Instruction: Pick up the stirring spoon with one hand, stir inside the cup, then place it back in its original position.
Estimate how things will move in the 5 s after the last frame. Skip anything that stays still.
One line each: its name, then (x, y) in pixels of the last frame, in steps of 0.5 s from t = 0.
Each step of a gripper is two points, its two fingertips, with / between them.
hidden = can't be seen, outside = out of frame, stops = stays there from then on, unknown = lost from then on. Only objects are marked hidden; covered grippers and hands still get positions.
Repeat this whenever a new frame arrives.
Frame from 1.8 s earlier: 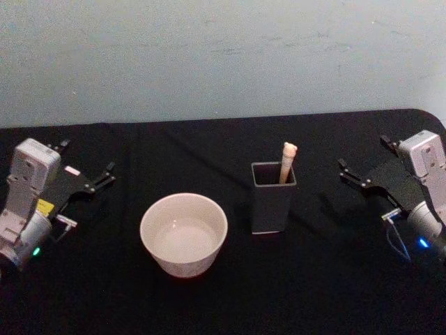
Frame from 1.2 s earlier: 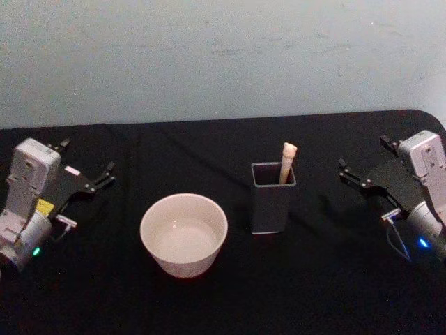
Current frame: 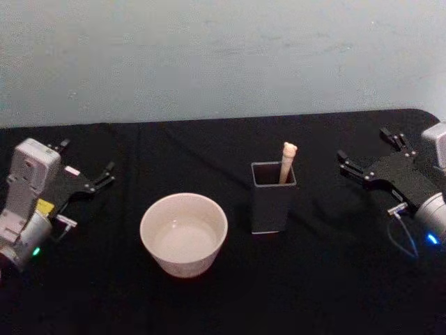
metal spoon with cream handle: (282, 184) (282, 184) (282, 184) (282, 184) (282, 184) (282, 184) (282, 184) (282, 184) (282, 182) (283, 180) (283, 175)
robot's right gripper: (343, 154)/(384, 133) (329, 168)/(366, 143) (304, 176)/(338, 150) (284, 171)/(317, 145) (274, 166)/(306, 141) (272, 165)/(304, 140) (272, 164)/(304, 140) (277, 160)/(298, 144) (285, 155)/(292, 149) (285, 155)/(292, 149) (285, 147)/(292, 141)

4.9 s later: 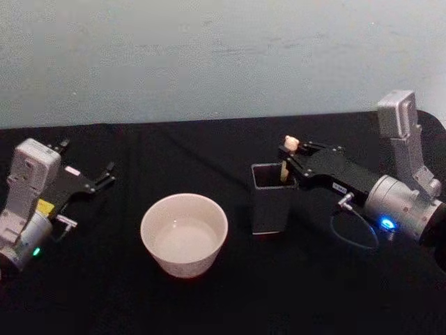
metal spoon with cream handle: (283, 178) (286, 153) (283, 135) (262, 143) (240, 151) (220, 164) (209, 191) (200, 207) (196, 209) (202, 206) (208, 202)
robot's right gripper: (284, 149)/(291, 143) (291, 125)/(298, 120) (296, 95)/(304, 90) (281, 80)/(289, 76) (250, 96)/(257, 91) (222, 133)/(228, 126) (207, 163)/(213, 156) (197, 181)/(203, 173) (180, 186)/(186, 179) (175, 178)/(182, 171) (200, 167)/(207, 160)

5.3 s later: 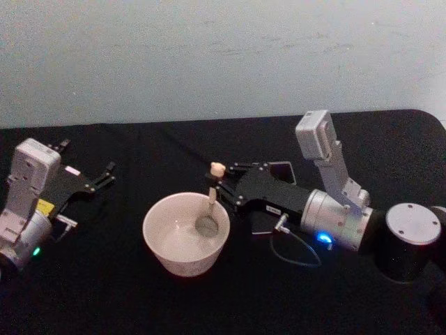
metal spoon with cream handle: (212, 200) (202, 218) (189, 219) (185, 205) (196, 204) (199, 219) (185, 224) (180, 215) (194, 206) (205, 215) (197, 224)
robot's right gripper: (211, 176)/(217, 169) (201, 196)/(207, 188) (180, 195)/(186, 187) (178, 180)/(184, 172) (196, 178)/(202, 171) (201, 195)/(207, 187) (182, 203)/(188, 195) (173, 188)/(179, 181) (191, 178)/(197, 170) (207, 189)/(213, 182) (197, 201)/(203, 193)

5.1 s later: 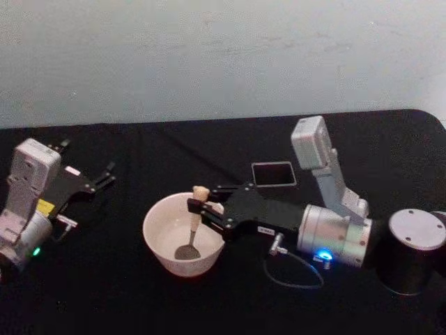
metal spoon with cream handle: (194, 225) (181, 207) (191, 210) (201, 212) (205, 209) (206, 188) (221, 159) (245, 139) (272, 127) (289, 130) (290, 148)
robot's right gripper: (193, 201)/(198, 193) (179, 181)/(185, 174) (194, 169)/(200, 162) (210, 180)/(216, 172) (203, 181)/(209, 174) (205, 162)/(211, 155) (226, 126)/(233, 121) (254, 105)/(261, 101) (285, 92)/(292, 89) (301, 97)/(308, 93) (297, 117)/(305, 113)

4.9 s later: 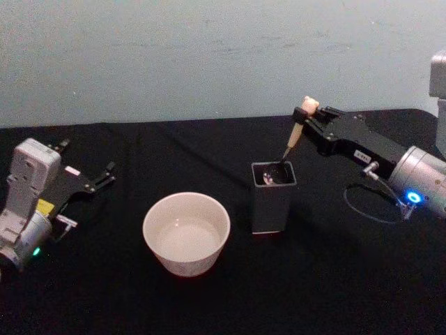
metal spoon with cream handle: (291, 142) (284, 172) (280, 185) (280, 188) (280, 188) (281, 186) stops
robot's right gripper: (300, 112)/(307, 108) (287, 143)/(294, 138) (280, 159)/(286, 154) (281, 163)/(288, 157) (281, 163)/(288, 157) (275, 166)/(291, 153) (268, 172)/(298, 148) (281, 137)/(316, 117) (329, 111)/(374, 102) (328, 154)/(371, 144) (329, 157)/(371, 148)

